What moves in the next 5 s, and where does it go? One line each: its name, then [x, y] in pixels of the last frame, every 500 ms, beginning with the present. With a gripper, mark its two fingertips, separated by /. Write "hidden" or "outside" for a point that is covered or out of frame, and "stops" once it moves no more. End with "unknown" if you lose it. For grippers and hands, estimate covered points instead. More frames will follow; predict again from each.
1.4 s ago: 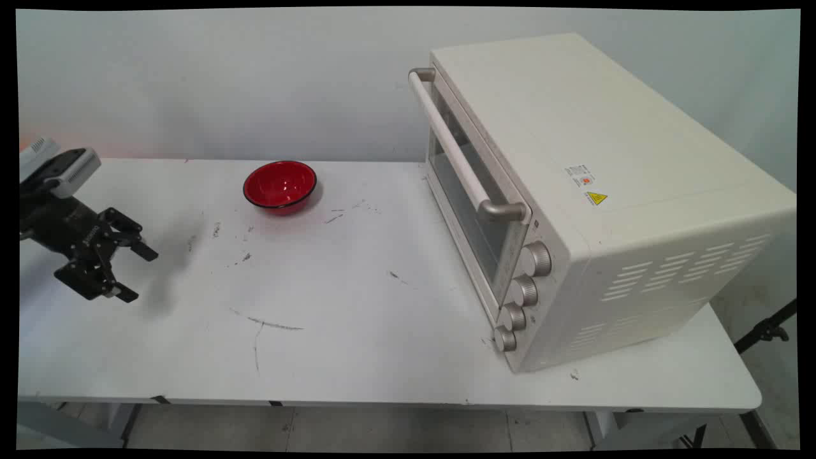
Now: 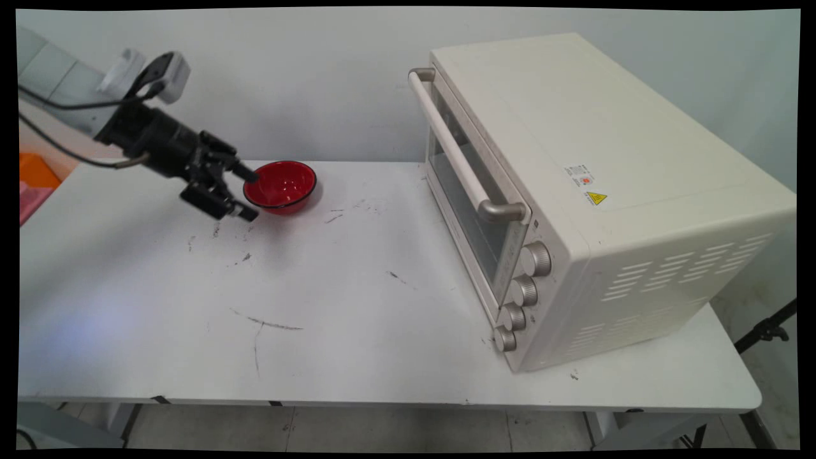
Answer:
glass oven door with handle: [467, 186] [467, 186] [467, 186] [467, 186] [467, 186] [467, 186] [467, 186] [466, 187] [459, 189] [447, 193] [435, 196]
black robot gripper: [254, 217]/[255, 179] [300, 179]/[295, 142] [351, 140]/[338, 106] [398, 116]/[380, 84] [432, 101]/[415, 80] [449, 101]/[435, 86] [459, 114]/[445, 107] [459, 122]/[447, 119] [446, 130]/[436, 129] [425, 140]/[415, 138] [404, 150]/[395, 147]

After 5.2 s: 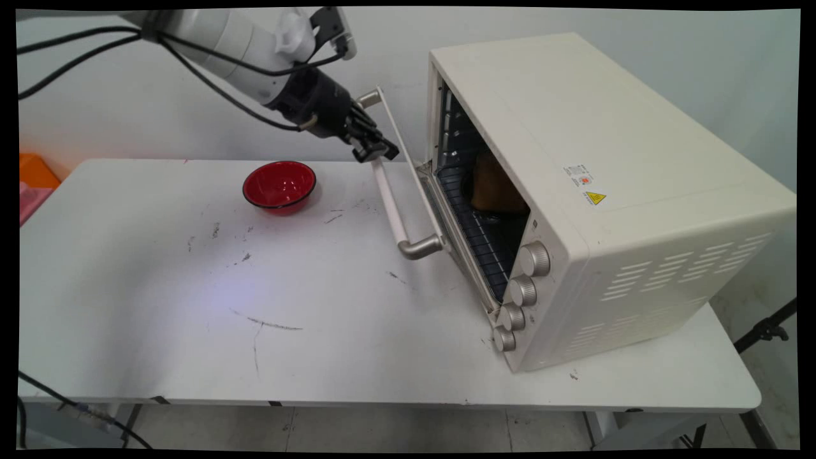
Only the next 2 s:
glass oven door with handle: [430, 198] [419, 206] [410, 214] [401, 224] [395, 233]
black robot gripper: [395, 154]/[386, 150] [378, 166]/[370, 163] [361, 180]/[353, 178] [345, 196]/[338, 194] [334, 208]/[329, 208]

